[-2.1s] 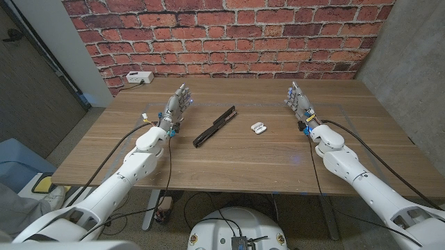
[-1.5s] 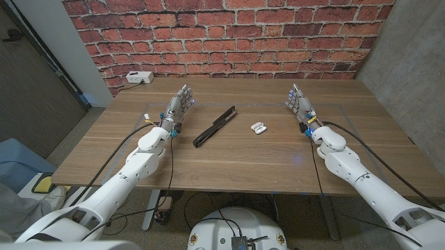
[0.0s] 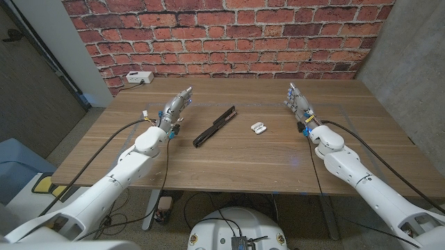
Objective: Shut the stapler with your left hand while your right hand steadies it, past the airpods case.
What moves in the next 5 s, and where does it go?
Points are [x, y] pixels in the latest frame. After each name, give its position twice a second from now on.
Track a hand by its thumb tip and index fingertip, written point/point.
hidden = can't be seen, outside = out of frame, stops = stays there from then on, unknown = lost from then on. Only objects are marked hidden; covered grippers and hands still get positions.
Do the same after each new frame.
left robot hand: [192, 88]/[191, 87] [193, 90]/[192, 90] [195, 95]/[191, 92] [198, 98]/[191, 94] [200, 102]/[192, 96] [202, 104]/[192, 97] [205, 105]/[193, 97] [206, 105]/[194, 98] [207, 107]/[195, 98] [209, 109]/[197, 99] [211, 110]/[199, 100]
right robot hand: [291, 83]/[289, 90] [289, 85]/[288, 90] [288, 85]/[287, 91] [288, 86]/[288, 92] [289, 86]/[289, 92] [290, 87]/[290, 92] [291, 87]/[291, 93] [292, 88]/[292, 93] [294, 89]/[293, 94] [295, 90]/[294, 95] [297, 91]/[295, 96]

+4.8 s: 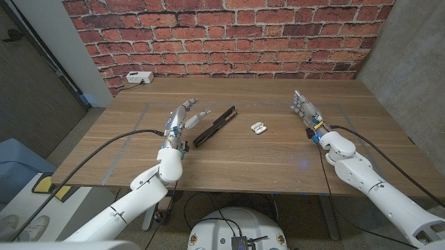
left robot hand: [210, 110]/[197, 100] [213, 111]/[200, 101] [213, 112]/[201, 101] [213, 115]/[201, 103] [212, 117]/[201, 104] [212, 119]/[202, 105] [212, 121]/[203, 106] [212, 123]/[204, 107] [212, 125]/[201, 108] [212, 127]/[201, 109] [211, 129]/[202, 111]

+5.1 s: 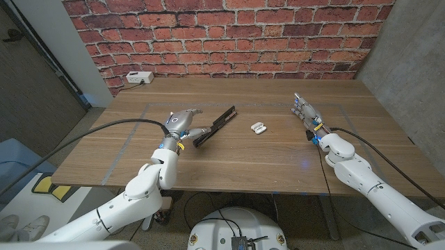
left robot hand: [211, 130]/[202, 112] [211, 133]/[203, 115] [211, 135]/[203, 117] [210, 137]/[202, 119] [210, 140]/[204, 121] [211, 141]/[206, 123] [210, 142]/[205, 124] [210, 142]/[205, 125] [209, 143]/[204, 126] stops

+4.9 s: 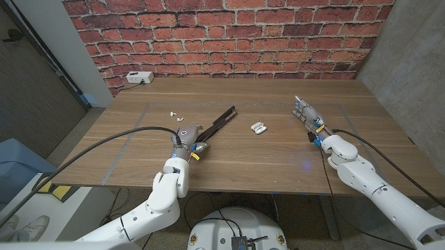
left robot hand: [209, 144]/[202, 128] [210, 144]/[202, 130] [210, 146]/[202, 133] [208, 145]/[202, 134] [206, 145]/[201, 134] [204, 144]/[200, 135] [203, 145]/[199, 137] [202, 145]/[199, 137] [202, 142]/[198, 133] [202, 138]/[198, 130] [202, 136]/[197, 127]

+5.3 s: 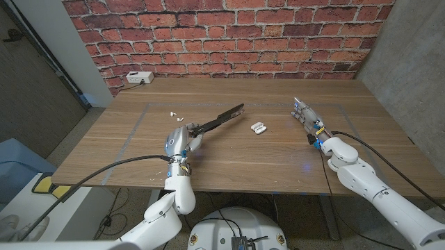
long black stapler: [218, 121] [220, 125] [220, 123] [221, 121] [224, 118] [226, 115] [228, 111] [230, 108] [232, 104] [234, 101] [235, 98]
left robot hand: [202, 135]/[197, 126] [203, 133]/[199, 124] [205, 131]/[199, 122] [206, 128]/[200, 120] [208, 125]/[201, 118] [209, 122]/[202, 115] [210, 119]/[202, 113] [211, 116]/[203, 110] [212, 112]/[204, 107] [214, 110]/[205, 106] [215, 109]/[205, 105]

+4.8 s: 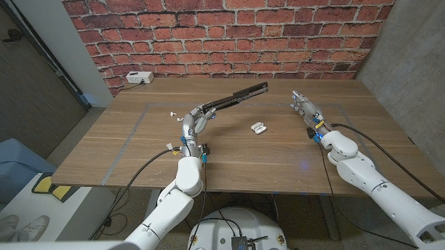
long black stapler: [235, 99] [236, 97] [237, 96] [238, 96] [240, 95] [241, 93] [243, 93] [243, 93] [244, 94] stops
left robot hand: [215, 109]/[205, 105] [216, 108]/[206, 105] [217, 107]/[207, 105] [217, 107]/[207, 104] [219, 106]/[208, 104] [220, 105]/[210, 102] [221, 104]/[212, 102] [222, 104]/[212, 102] stops
right robot hand: [293, 91]/[293, 97] [293, 91]/[293, 96] [292, 92]/[292, 97] [292, 92]/[292, 96] [293, 91]/[292, 95] [293, 90]/[294, 91] [292, 89]/[295, 85] [287, 89]/[293, 81] [284, 90]/[291, 77] [280, 91]/[288, 75] [279, 93]/[286, 74]

